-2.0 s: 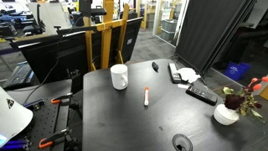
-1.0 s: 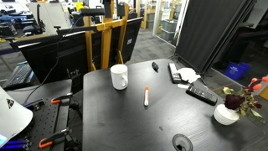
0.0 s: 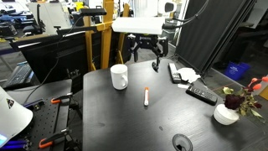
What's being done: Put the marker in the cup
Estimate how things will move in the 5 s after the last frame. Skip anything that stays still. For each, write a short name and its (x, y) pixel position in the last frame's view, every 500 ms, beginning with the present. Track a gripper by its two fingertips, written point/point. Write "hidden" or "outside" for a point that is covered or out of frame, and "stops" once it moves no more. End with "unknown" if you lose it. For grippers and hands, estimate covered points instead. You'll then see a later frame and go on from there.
white marker with orange cap: (147, 96) (147, 96) (147, 96) (147, 96) (147, 96) (147, 96) (147, 96) (147, 96) (147, 96) (150, 92) (153, 87)
gripper: (158, 64)/(138, 61) (154, 75)/(135, 71) (154, 75)/(135, 71) (155, 81)/(136, 79) (158, 87)/(140, 87) (158, 89)/(141, 90) (156, 91)/(139, 92) (154, 91)/(139, 91) (150, 93)/(144, 93) (149, 93)/(146, 93) (155, 87)/(152, 87)

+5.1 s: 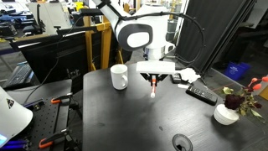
white marker with orange cap: (153, 86) (145, 74) (138, 61) (136, 62) (135, 60) (133, 58) (131, 59) (129, 57) (125, 52) (122, 50) (120, 49)
gripper: (156, 85)/(152, 85) (151, 73)/(147, 72) (143, 56)/(139, 56) (142, 59)/(138, 58) (141, 58)/(137, 58) (135, 56)/(132, 56) (132, 57)/(129, 57) (130, 54)/(127, 54) (126, 49)/(123, 49) (121, 45)/(117, 45) (120, 45)/(116, 46)

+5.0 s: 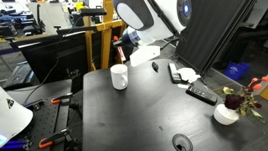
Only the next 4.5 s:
white marker with orange cap: (120, 49) (116, 51) (115, 55) (115, 59) (116, 65) (120, 78) stops
gripper: (120, 45)/(116, 46) (116, 47)/(113, 47) (115, 51)/(112, 52) (115, 55)/(112, 56) (116, 60)/(112, 60) (121, 60)/(109, 62) (120, 52)/(106, 55) (121, 36)/(105, 35) (124, 27)/(105, 22) (124, 28)/(105, 22)

